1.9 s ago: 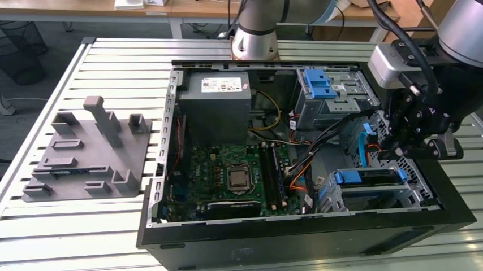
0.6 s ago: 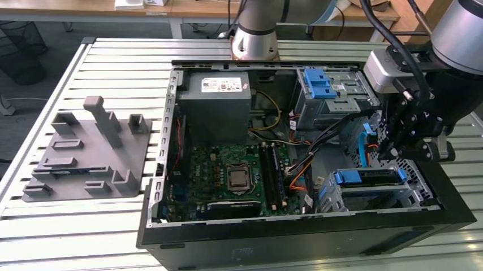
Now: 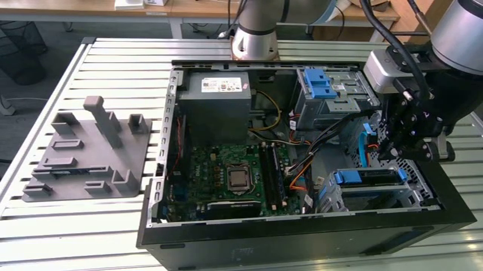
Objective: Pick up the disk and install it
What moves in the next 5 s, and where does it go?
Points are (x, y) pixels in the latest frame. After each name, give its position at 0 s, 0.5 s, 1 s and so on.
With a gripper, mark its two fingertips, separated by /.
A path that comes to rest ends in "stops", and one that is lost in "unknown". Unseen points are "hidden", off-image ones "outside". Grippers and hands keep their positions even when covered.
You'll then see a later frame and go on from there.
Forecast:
gripper: (385, 153)/(387, 157) (384, 153)/(386, 157) (384, 154)/(386, 157) (384, 156)/(386, 160) (385, 160)/(386, 164) (385, 161)/(386, 164) (386, 161)/(388, 164) (385, 162)/(387, 165) stops

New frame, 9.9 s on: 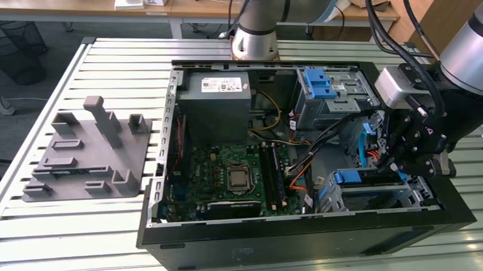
gripper: (383, 168)/(385, 171) (383, 165)/(386, 173) (386, 161)/(390, 169) (388, 161)/(391, 166) (390, 163)/(390, 163) (390, 163)/(390, 163) (390, 163)/(390, 163) (389, 163)/(389, 163) (389, 161)/(389, 162) (392, 157)/(392, 157) (386, 157)/(386, 157)

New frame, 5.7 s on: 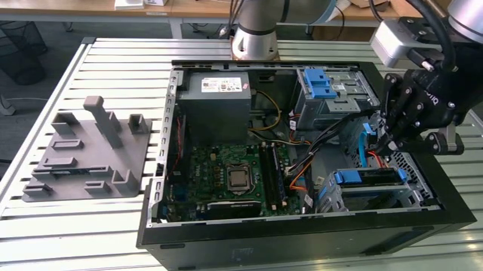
gripper: (382, 152)/(382, 152) (380, 147)/(380, 148) (378, 142)/(378, 143) (376, 138)/(376, 139) (374, 135)/(375, 135) (372, 131)/(375, 137) (370, 131)/(374, 138) (369, 132)/(372, 140) (368, 135)/(371, 142) (372, 138)/(372, 139) (373, 137)/(373, 137)

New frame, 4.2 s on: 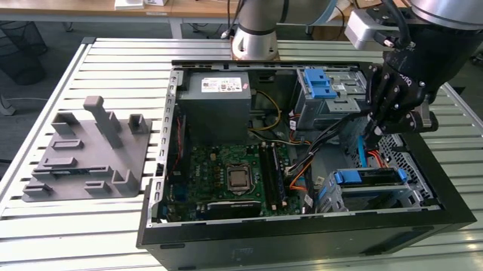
gripper: (369, 137)/(371, 141) (373, 137)/(373, 137) (373, 138)/(373, 138) (374, 140)/(375, 141) (376, 143)/(378, 147) (378, 148)/(380, 152) (377, 148)/(380, 153) (376, 148)/(381, 156) (379, 151)/(381, 154) (378, 152)/(380, 155) (378, 158)/(380, 161)

